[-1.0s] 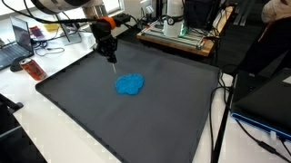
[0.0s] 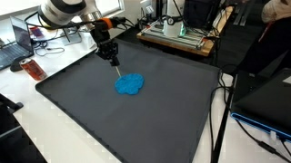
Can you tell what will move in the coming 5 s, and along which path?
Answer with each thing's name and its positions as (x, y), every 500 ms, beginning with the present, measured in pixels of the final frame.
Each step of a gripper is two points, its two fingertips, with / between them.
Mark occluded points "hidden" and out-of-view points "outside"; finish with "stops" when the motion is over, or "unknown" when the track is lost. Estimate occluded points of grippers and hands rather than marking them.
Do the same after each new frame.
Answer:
thin wooden stick: (118, 70) (118, 71) (118, 71) (118, 71) (118, 70) (116, 67) (112, 63) (108, 62) (103, 63) stops
gripper: (117, 65)/(116, 66) (118, 65)/(116, 66) (118, 65)/(116, 66) (117, 66)/(116, 66) (117, 65)/(116, 66) (117, 62)/(115, 63) (111, 56)/(109, 57) (107, 54)/(105, 55) (104, 57)/(102, 58) (101, 56)/(100, 57) (103, 56)/(103, 58)

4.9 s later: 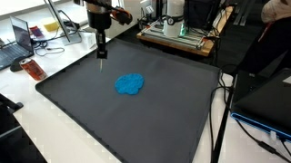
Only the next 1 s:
thin wooden stick: (101, 64) (114, 64) (128, 60)
gripper: (102, 56)/(102, 58) (114, 57)/(115, 59) (128, 52)/(130, 53)

